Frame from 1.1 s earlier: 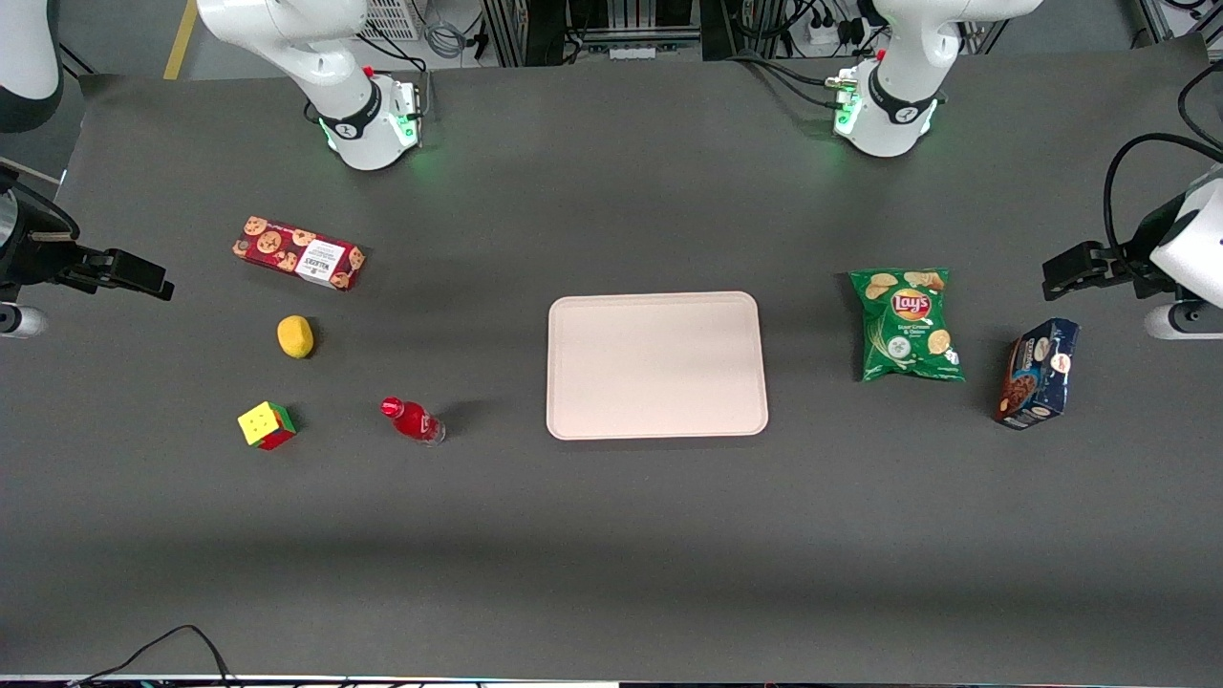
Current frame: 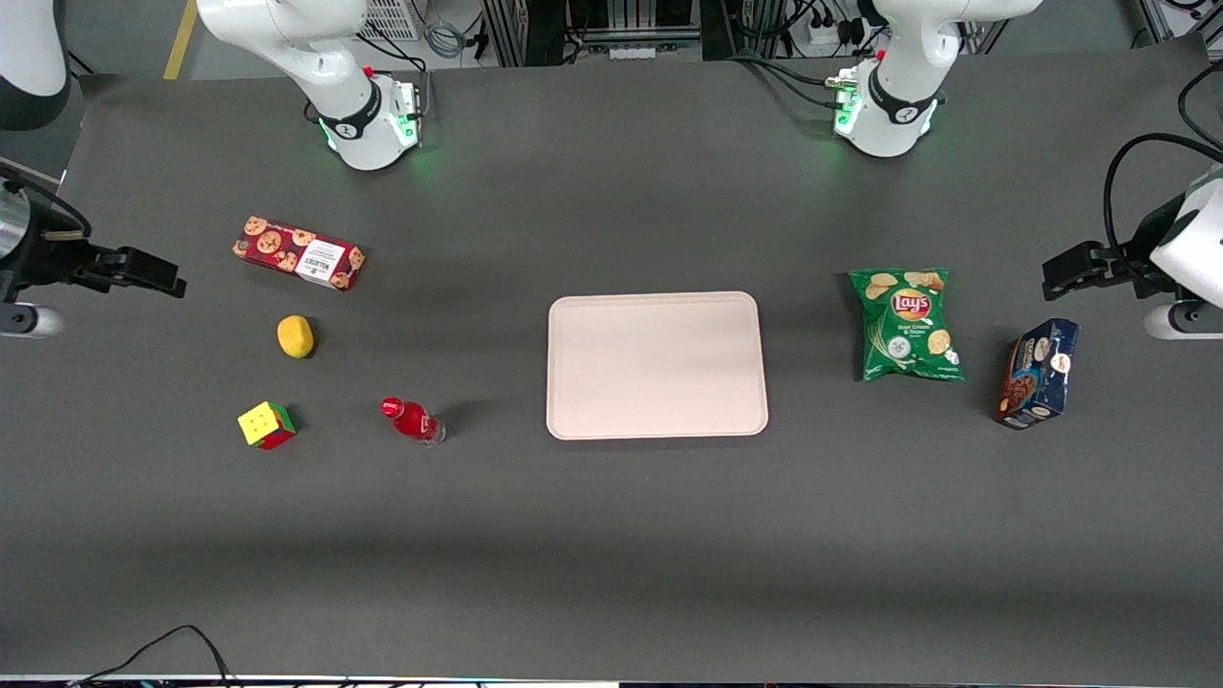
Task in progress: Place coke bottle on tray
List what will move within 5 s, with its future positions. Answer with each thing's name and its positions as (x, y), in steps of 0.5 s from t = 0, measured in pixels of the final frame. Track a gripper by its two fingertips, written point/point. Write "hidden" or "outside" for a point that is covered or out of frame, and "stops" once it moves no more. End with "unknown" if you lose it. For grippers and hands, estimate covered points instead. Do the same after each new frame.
red coke bottle: (413, 420) (413, 420) (413, 420) (413, 420) (413, 420) (413, 420) (413, 420) (413, 420) (413, 420) (408, 418) (392, 399)
gripper: (117, 287)/(185, 291) (222, 278)/(294, 266) (296, 339)/(360, 326) (344, 382)/(403, 369) (364, 409)/(420, 396) (371, 414)/(426, 401) (375, 415)/(429, 402) (379, 414)/(427, 403) (393, 412)/(419, 406) (398, 411)/(424, 403) (364, 385)/(394, 375)

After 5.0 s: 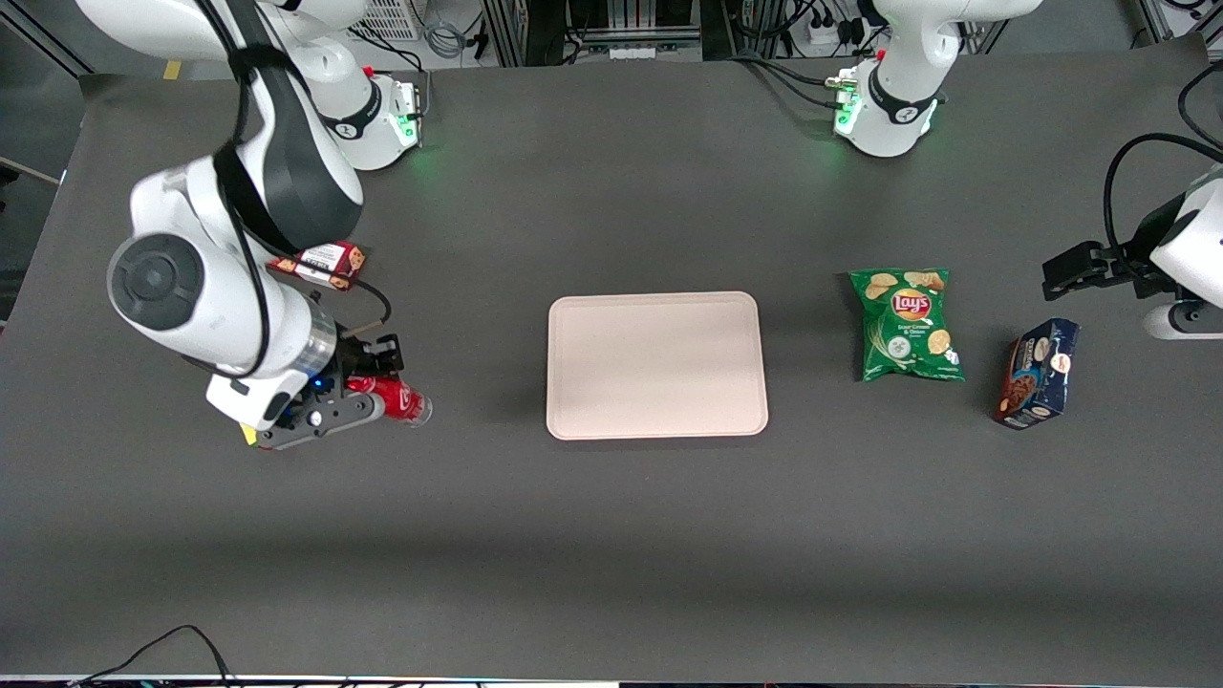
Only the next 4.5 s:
red coke bottle: (392, 399) (448, 363) (531, 339) (559, 355) (579, 368) stops
gripper: (364, 385)/(394, 375) (416, 352)/(447, 342) (525, 309)/(554, 298) (553, 353)/(580, 343) (557, 362)/(582, 353) (557, 362)/(582, 354) (545, 366)/(594, 349) (541, 374)/(595, 355) (411, 352)/(483, 336) (250, 293)/(324, 288)

